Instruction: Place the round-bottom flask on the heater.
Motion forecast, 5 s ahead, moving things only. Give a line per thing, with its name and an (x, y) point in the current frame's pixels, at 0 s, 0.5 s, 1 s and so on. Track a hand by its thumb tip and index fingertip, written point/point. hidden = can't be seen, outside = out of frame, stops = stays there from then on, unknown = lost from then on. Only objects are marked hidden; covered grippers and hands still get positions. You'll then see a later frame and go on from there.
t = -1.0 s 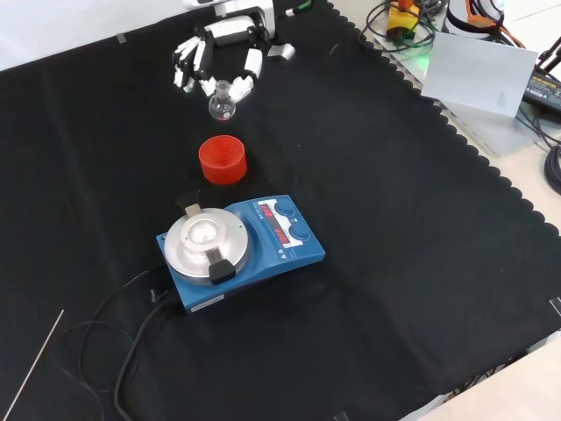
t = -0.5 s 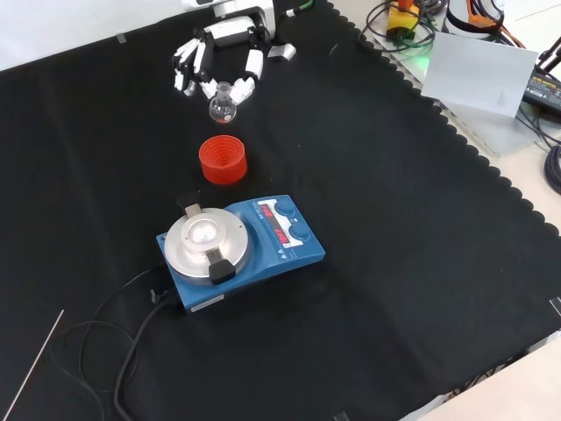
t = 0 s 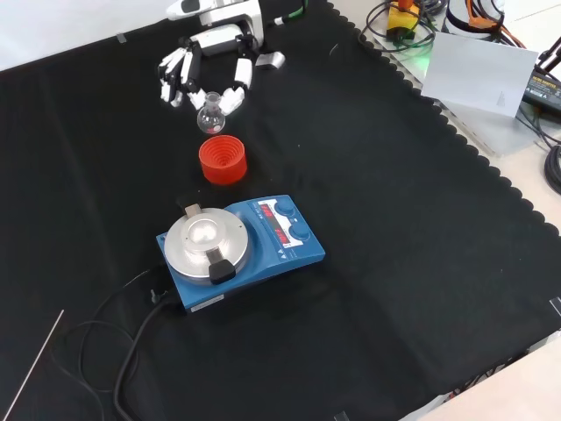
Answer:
clear glass round-bottom flask: (211, 116) (192, 139) (198, 169) (204, 181) (202, 192) (198, 203) (197, 210) (196, 216) (199, 222) stops
white five-fingered robot hand: (223, 111)/(201, 104) (204, 132)/(182, 128) (212, 162)/(188, 160) (218, 175)/(193, 173) (215, 186)/(191, 184) (211, 197)/(187, 197) (210, 203)/(187, 203) (209, 209)/(184, 210) (212, 215)/(187, 216) (213, 218)/(188, 220) (212, 221)/(187, 223)

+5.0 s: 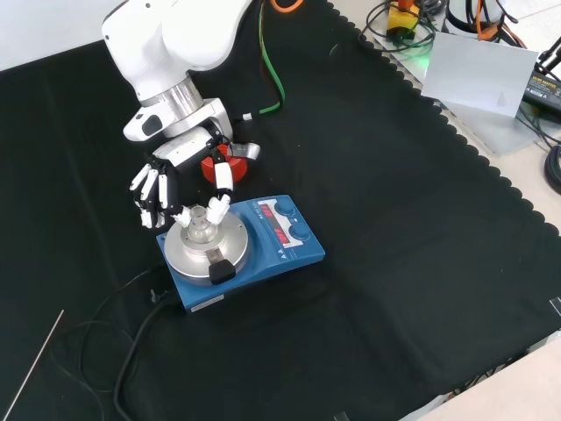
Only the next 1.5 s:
white five-fingered robot hand: (212, 221)/(187, 223) (211, 217)/(187, 217) (210, 212)/(160, 217) (214, 202)/(150, 208)

